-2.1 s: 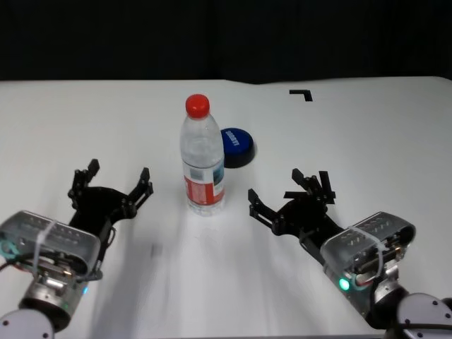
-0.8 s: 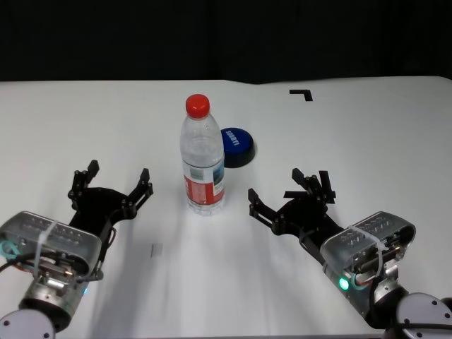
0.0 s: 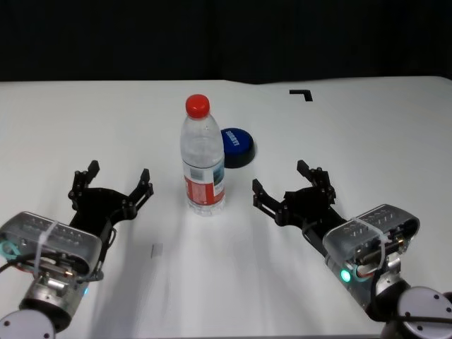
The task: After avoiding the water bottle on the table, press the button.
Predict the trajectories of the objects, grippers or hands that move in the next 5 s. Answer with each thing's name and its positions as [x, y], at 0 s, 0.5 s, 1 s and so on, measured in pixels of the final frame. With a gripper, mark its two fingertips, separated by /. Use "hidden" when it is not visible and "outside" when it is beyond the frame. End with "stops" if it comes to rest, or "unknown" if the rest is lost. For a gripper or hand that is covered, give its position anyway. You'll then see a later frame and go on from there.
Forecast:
robot's right gripper: [255, 175]/[298, 158] [262, 157]/[306, 142] [263, 146]/[306, 132] [258, 135]/[300, 121] [251, 126]/[293, 112] [244, 124]/[284, 110] [240, 121]/[279, 107] [239, 117]/[278, 103] [237, 111]/[275, 97] [234, 111]/[272, 97] [233, 114]/[270, 100]

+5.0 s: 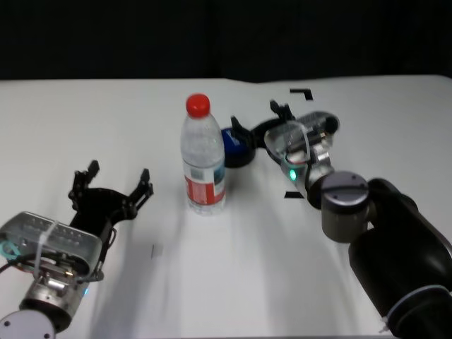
robot's right gripper: [233, 114]/[270, 100] [235, 119]/[272, 104] [239, 123]/[275, 109] [240, 127]/[277, 113] [239, 124]/[276, 110] [237, 124]/[272, 110] [235, 131]/[270, 118] [236, 130]/[272, 117] [237, 116]/[275, 103] [242, 110]/[281, 97] [250, 117]/[291, 104]

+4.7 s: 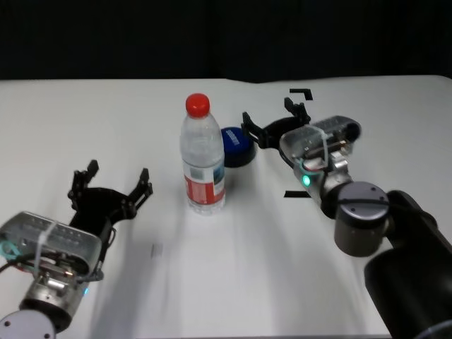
robot's right gripper: [245, 111]/[285, 98] [254, 122]/[295, 109] [260, 135]/[302, 120] [263, 140]/[305, 126] [267, 141]/[309, 127] [270, 143]/[312, 128] [272, 145]/[314, 130] [273, 148]/[316, 134] [272, 154]/[315, 139] [270, 160]/[312, 145] [265, 164]/[308, 148]

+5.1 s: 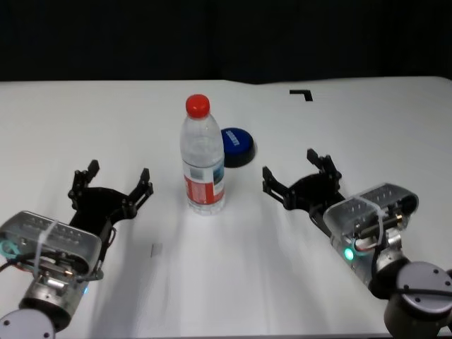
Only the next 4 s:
robot's right gripper: [263, 164]/[306, 148] [253, 169]/[295, 150] [245, 174]/[285, 154] [241, 177]/[281, 157] stops

